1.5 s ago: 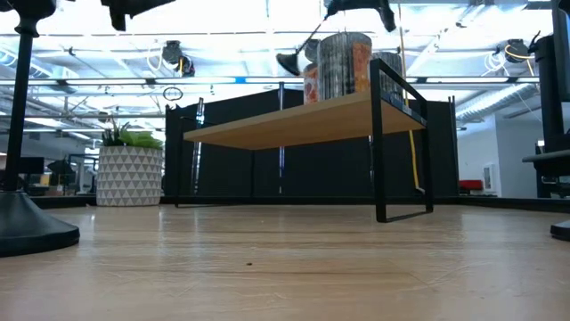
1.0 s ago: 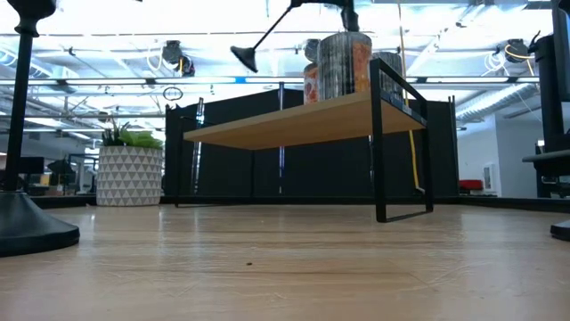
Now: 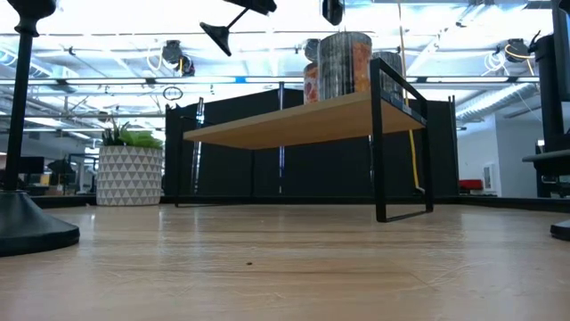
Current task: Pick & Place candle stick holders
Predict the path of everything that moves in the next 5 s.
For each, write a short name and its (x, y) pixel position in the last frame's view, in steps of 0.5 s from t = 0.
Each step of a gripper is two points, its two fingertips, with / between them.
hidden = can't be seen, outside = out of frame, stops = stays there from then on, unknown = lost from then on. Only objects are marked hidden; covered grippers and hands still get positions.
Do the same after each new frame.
black candlestick holder: (238, 20) (236, 24) (235, 29) (230, 26) (224, 18) (244, 33) (233, 32) (232, 44) (238, 61) (242, 66) (249, 80)
robot's left gripper: (269, 12)/(277, 9) (275, 10)/(281, 5) (280, 9)/(283, 6) (282, 8)/(282, 7) (283, 5)/(283, 5) (282, 6)/(283, 6) (280, 11)/(280, 10) (269, 19)/(269, 19) (255, 43)/(257, 42) (257, 47)/(259, 46) (262, 64)/(264, 63)

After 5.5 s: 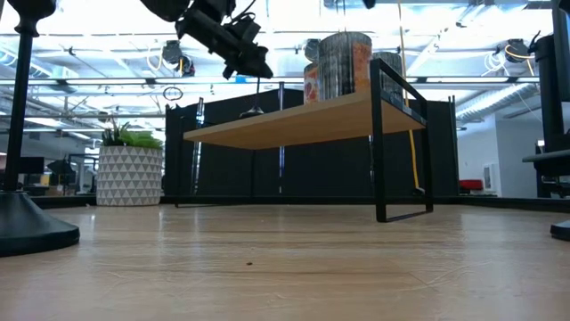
robot's left gripper: (272, 74)/(273, 73) (273, 87)/(274, 86) (272, 92)/(273, 91) (271, 94)/(272, 93) (268, 99)/(271, 96) (257, 108)/(264, 101) (225, 82)/(233, 71) (168, 39)/(174, 12) (116, 6)/outside outside (91, 9)/outside
robot's right gripper: outside outside outside outside outside outside outside outside outside (408, 11)/(406, 19) (442, 31)/(439, 39)

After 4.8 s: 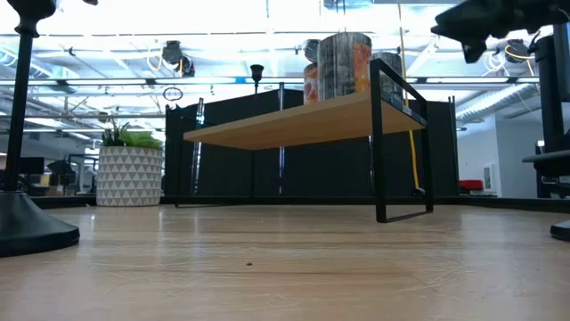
black candlestick holder: (20, 132) (20, 132) (20, 132) (20, 132) (19, 132) (16, 131) (30, 111) (116, 54) (216, 13) (222, 51) (222, 75)
robot's left gripper: (92, 4)/outside (82, 10)/outside outside outside outside outside (22, 39)/(23, 35) outside outside (199, 13)/(200, 12) (206, 46)/(207, 45)
robot's right gripper: (431, 21)/(428, 30) (450, 31)/(446, 39) stops

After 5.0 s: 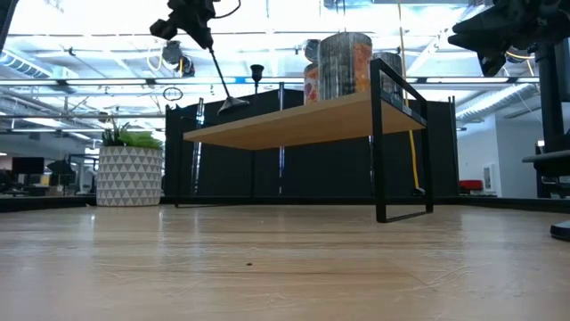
black candlestick holder: (222, 75) (214, 88) (214, 89) (216, 89) (221, 90) stops
robot's left gripper: (206, 46)/(207, 45) (201, 61)/(203, 60) (200, 62)/(203, 61) (196, 65)/(207, 59) (202, 57)/(218, 46) (205, 5)/outside outside outside outside outside outside
robot's right gripper: (451, 32)/(447, 41) (452, 35)/(448, 44) (452, 35)/(448, 44) (452, 35)/(448, 44) (452, 35)/(448, 44) (452, 35)/(448, 44) (452, 35)/(448, 44) (458, 45)/(454, 54) (461, 42)/(457, 51) (446, 61)/(443, 69) (446, 63)/(443, 70)

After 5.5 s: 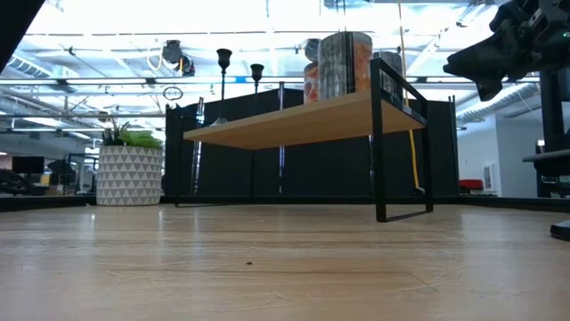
robot's left gripper: outside outside (542, 10)/outside (552, 57)/outside (565, 105)/outside (554, 107)/outside outside (568, 105)/outside outside outside outside

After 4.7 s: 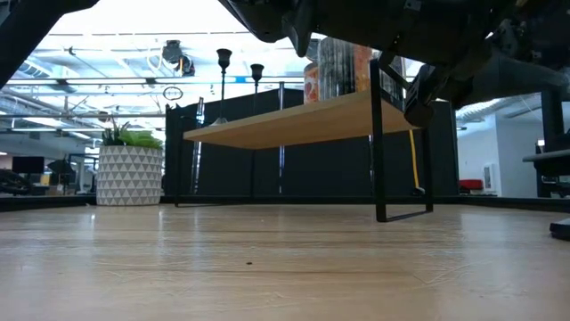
black candlestick holder: (563, 229) (563, 229) hidden hidden hidden hidden hidden hidden hidden hidden (254, 48)
robot's left gripper: outside outside outside outside outside outside outside outside outside outside (258, 23)/(261, 23)

